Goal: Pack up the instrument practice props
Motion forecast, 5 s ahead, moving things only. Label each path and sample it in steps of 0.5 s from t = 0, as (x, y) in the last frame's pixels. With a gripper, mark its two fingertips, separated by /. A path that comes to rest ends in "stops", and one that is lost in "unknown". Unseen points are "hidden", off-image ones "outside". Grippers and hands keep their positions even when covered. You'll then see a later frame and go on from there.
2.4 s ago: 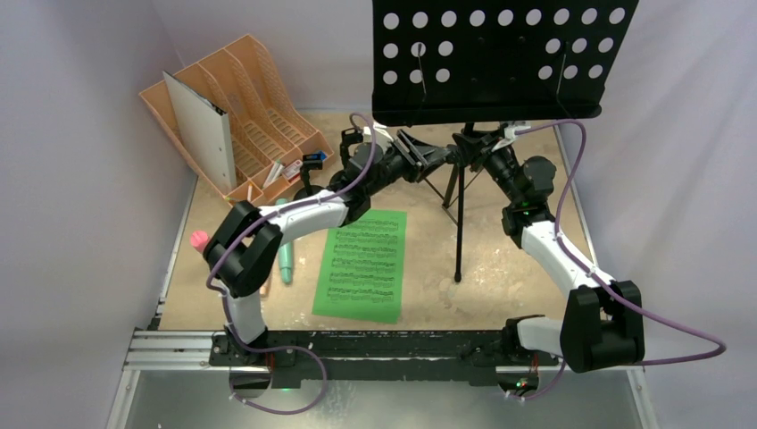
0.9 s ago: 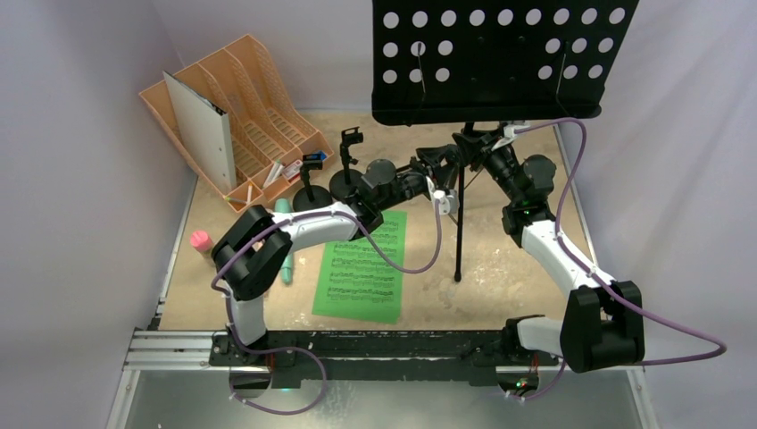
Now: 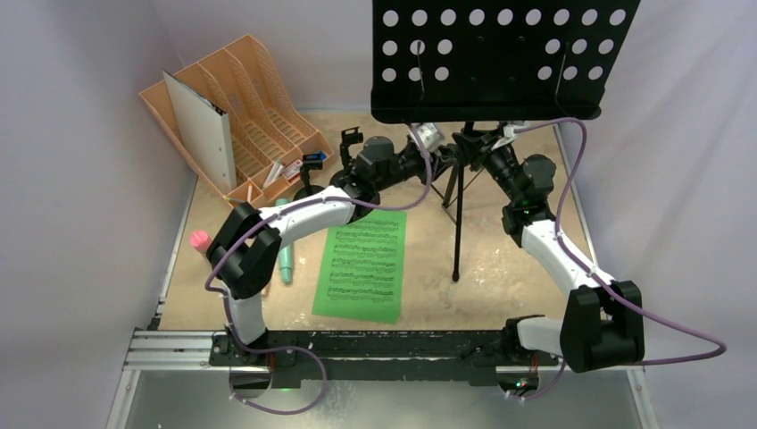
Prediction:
robot's left gripper: (449, 149)/(455, 157) (445, 156)/(449, 152) (441, 156)/(444, 148) (429, 141)/(441, 140) (434, 120)/(443, 131) (446, 102)/(451, 119) (459, 102)/(463, 120) (472, 98)/(474, 117) (477, 107)/(478, 114) stops
robot's right gripper: (455, 132)/(461, 129) (453, 133)/(459, 130) (453, 134)/(459, 130) (453, 134)/(459, 131) (453, 134)/(459, 131) (453, 134)/(459, 131) (453, 135)/(459, 131) (452, 135)/(458, 131) (452, 135)/(457, 131) (453, 136)/(472, 127) (459, 152)/(482, 145)

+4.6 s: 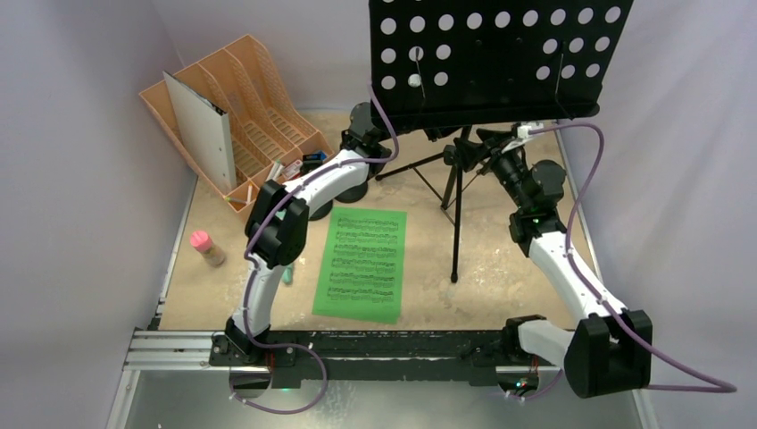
black tripod music stand: (485, 95) (481, 97) (478, 98) (480, 97) (480, 95) (481, 92) (481, 89) (479, 85) (477, 84) (475, 84) (466, 82)
robot's right gripper: (456, 137)/(477, 129) (458, 159)/(480, 153) (447, 184)/(464, 177) (446, 181)/(450, 179) (448, 176)/(451, 174) (449, 171)/(453, 169) (454, 157)/(458, 155) (453, 152)/(456, 150) (450, 145)/(453, 143) stops

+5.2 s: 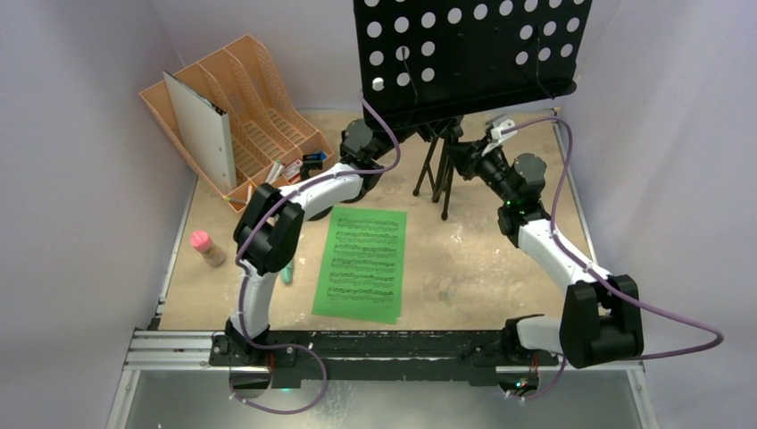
black tripod music stand: (462, 81) (464, 81) (467, 81) (470, 82) (470, 82) (478, 81) (474, 84) (465, 111) (461, 150) (461, 189) (466, 196)
robot's left gripper: (460, 102)/(464, 108) (461, 106)/(465, 112) (462, 107)/(465, 113) (463, 107)/(466, 113) (463, 107)/(466, 113) (465, 107)/(469, 113) (469, 114)/(472, 118) (463, 145)/(466, 145) (461, 170)/(465, 169) (463, 201)/(466, 199) (463, 204)/(466, 200)
robot's right gripper: (448, 143)/(452, 141) (446, 140)/(464, 130) (439, 139)/(467, 122) (432, 143)/(456, 130) (430, 137)/(454, 127) (435, 139)/(451, 132) (439, 155)/(454, 150) (440, 190)/(453, 189) (442, 213)/(454, 213) (444, 236)/(456, 241) (446, 233)/(457, 240)

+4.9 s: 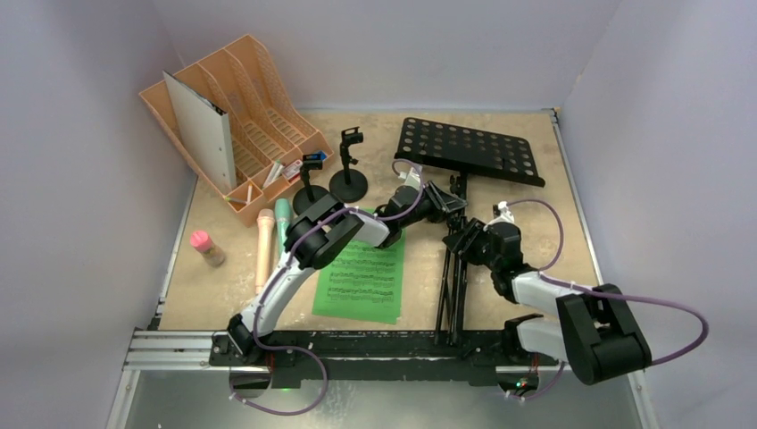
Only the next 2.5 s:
robot's left gripper: (463, 206)/(466, 203) (458, 205)/(463, 198) (447, 193)/(454, 187) (395, 159)/(411, 158) (279, 169)/(312, 166) (201, 198)/(243, 188)
robot's right gripper: (445, 237)/(457, 242) (452, 223)/(464, 231) (453, 223)/(465, 230) (460, 202)/(485, 214) (503, 170)/(534, 181) (552, 173)/(591, 188)

